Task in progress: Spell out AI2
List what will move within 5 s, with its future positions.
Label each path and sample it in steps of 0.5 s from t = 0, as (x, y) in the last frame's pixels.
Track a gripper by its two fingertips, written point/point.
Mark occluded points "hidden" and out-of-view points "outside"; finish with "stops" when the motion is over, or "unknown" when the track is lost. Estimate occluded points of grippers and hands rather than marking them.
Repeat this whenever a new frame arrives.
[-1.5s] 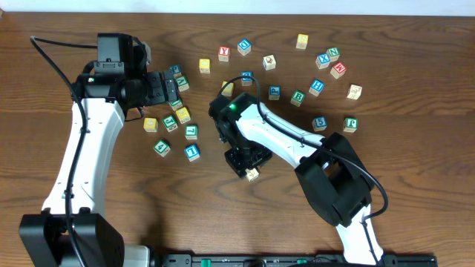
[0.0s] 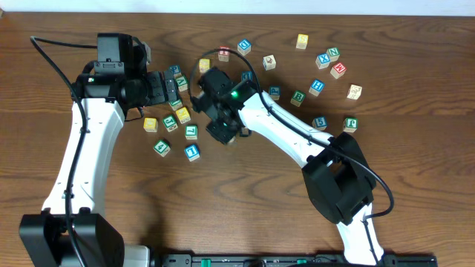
wooden block with red letter A: (229, 137) hidden hidden hidden hidden hidden (204, 125) (206, 124) (207, 123) (202, 120) (204, 120)
robot's right gripper: (216, 133)/(221, 126) (216, 126)/(223, 117) (216, 139)/(226, 125) (216, 133)/(219, 128) (215, 127)/(218, 123) (205, 119)/(207, 115) (200, 125)/(202, 121) (206, 121)/(209, 117) (203, 120)/(205, 115) (197, 119)/(198, 115) (205, 119)/(207, 114)

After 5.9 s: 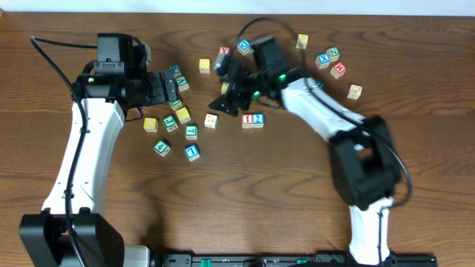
robot's left gripper: (140, 93)/(175, 87) (147, 95)/(181, 89) (200, 108)/(208, 108) (204, 116)/(216, 115) (203, 118)/(215, 117) (208, 118)/(220, 118) (207, 122)/(219, 122) (210, 119)/(221, 119) (210, 119)/(219, 119) (211, 120)/(219, 120) (206, 123)/(214, 124)
robot's right gripper: (213, 104)/(225, 80) (275, 87)/(302, 80) (283, 92)/(309, 90) (283, 95)/(309, 92) stops

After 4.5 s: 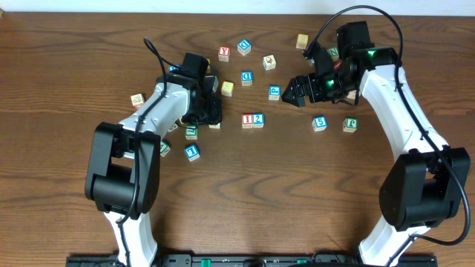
wooden block with red letter A: (215, 122) (210, 125) (206, 128) hidden hidden hidden hidden hidden hidden hidden (210, 121)
robot's left gripper: (211, 120)/(219, 120) (206, 123)/(214, 124) (200, 120)/(208, 122) (202, 118)/(210, 118) (204, 118)/(212, 119) (200, 119)/(209, 119) (201, 118)/(211, 119) (201, 118)/(211, 118) (205, 118)/(216, 118) (206, 119)/(220, 120) (202, 118)/(215, 117)

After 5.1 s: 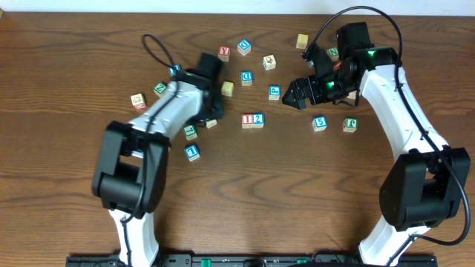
wooden block with red letter A: (210, 121) (210, 120) (212, 119) (214, 120) (215, 120) (215, 120) (218, 119) (220, 119) stops
robot's left gripper: (200, 116)/(214, 114) (205, 120)/(216, 117) (207, 120)/(217, 117) (208, 118)/(218, 115) (207, 118)/(217, 116) (207, 118)/(217, 115) (211, 117)/(219, 115) (217, 116)/(222, 115) (218, 117)/(223, 116) (220, 116)/(225, 116) (222, 116)/(228, 116)
robot's right gripper: (284, 100)/(311, 94) (285, 100)/(311, 95) (285, 100)/(311, 95) (285, 100)/(311, 95) (285, 100)/(311, 95) (285, 100)/(311, 95) (285, 100)/(311, 95) (285, 100)/(311, 95) (285, 100)/(311, 95) (285, 100)/(311, 95) (305, 88)/(337, 88)

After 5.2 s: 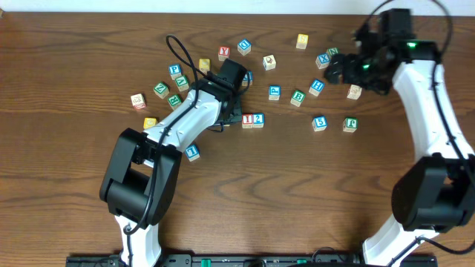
robot's left gripper: (223, 116)/(227, 116) (215, 116)/(219, 116) (216, 116)/(219, 116) (218, 117)/(221, 117) (223, 120)/(231, 120) (212, 100)/(221, 100) (206, 100)/(214, 103) (218, 111)/(227, 120) (212, 106)/(229, 114) (209, 115)/(225, 116) (211, 120)/(225, 119)

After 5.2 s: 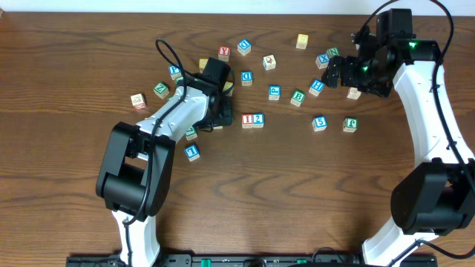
wooden block with red letter A: (217, 122) hidden hidden hidden (218, 131) stops
robot's left gripper: (212, 120)/(225, 119) (212, 118)/(224, 121) (214, 116)/(222, 125) (224, 124)/(228, 136) (228, 102)/(238, 127) (174, 103)/(208, 97) (195, 122)/(223, 114) (209, 126)/(228, 124) (210, 128)/(223, 127) stops

